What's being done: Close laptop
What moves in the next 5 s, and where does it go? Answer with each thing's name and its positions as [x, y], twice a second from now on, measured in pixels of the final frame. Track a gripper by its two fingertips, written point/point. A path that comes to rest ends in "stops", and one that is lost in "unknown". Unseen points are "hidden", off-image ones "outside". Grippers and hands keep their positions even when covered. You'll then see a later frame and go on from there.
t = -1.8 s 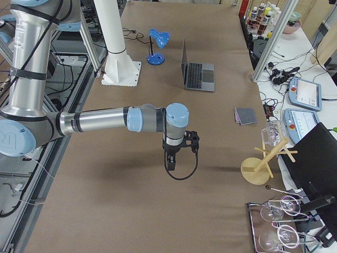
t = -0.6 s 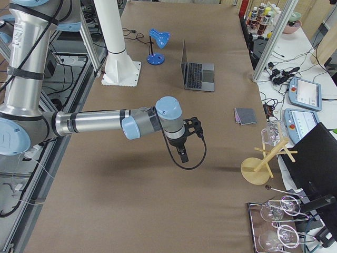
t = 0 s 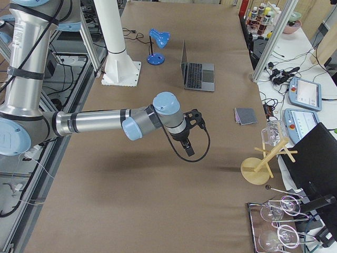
robot's left gripper: outside outside outside/[190, 0] [191, 15]/[186, 14] [182, 26]/[180, 25] [173, 34]/[173, 34] [172, 39]/[172, 39] [172, 43]/[172, 43] [174, 44]/[174, 44] [177, 45]/[177, 45] [180, 44]/[180, 44]
robot's right gripper: [183, 138]/[191, 153] [182, 130]/[188, 145] [182, 113]/[185, 127] [176, 96]/[177, 107] [169, 91]/[169, 93] [166, 82]/[166, 82] [165, 73]/[165, 73] [167, 67]/[167, 67] [171, 65]/[171, 65] [174, 68]/[174, 68] [175, 67]/[175, 67]

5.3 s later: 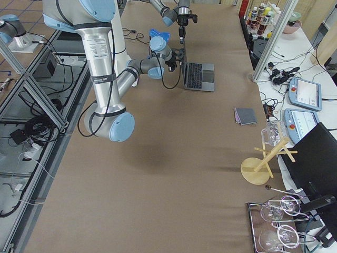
robot's left gripper: [181, 44]/[181, 44] [185, 43]/[185, 43] [190, 43]/[190, 43] [195, 45]/[195, 45] [199, 48]/[199, 48] [204, 51]/[204, 51] [207, 55]/[207, 55] [206, 61]/[206, 61] [206, 59]/[206, 59] [205, 42]/[205, 43] [204, 19]/[203, 20]
robot's right gripper: [176, 67]/[176, 67] [181, 66]/[181, 66] [188, 68]/[188, 68] [193, 71]/[193, 71] [199, 75]/[199, 75] [202, 78]/[202, 78] [205, 81]/[205, 81] [205, 87]/[205, 87] [206, 83]/[206, 83] [207, 85]/[207, 85] [206, 99]/[206, 108]

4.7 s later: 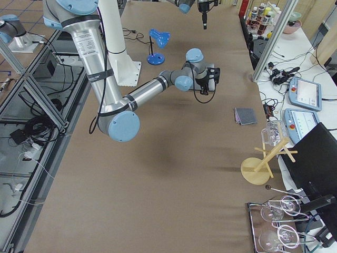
robot's left gripper: [205, 30]/[205, 30] [204, 12]/[202, 14] outside/[196, 2] outside outside stops
robot's right gripper: [207, 90]/[207, 94] [202, 111]/[203, 124] [187, 143]/[190, 159] [168, 164]/[171, 182] [164, 171]/[166, 189] stops

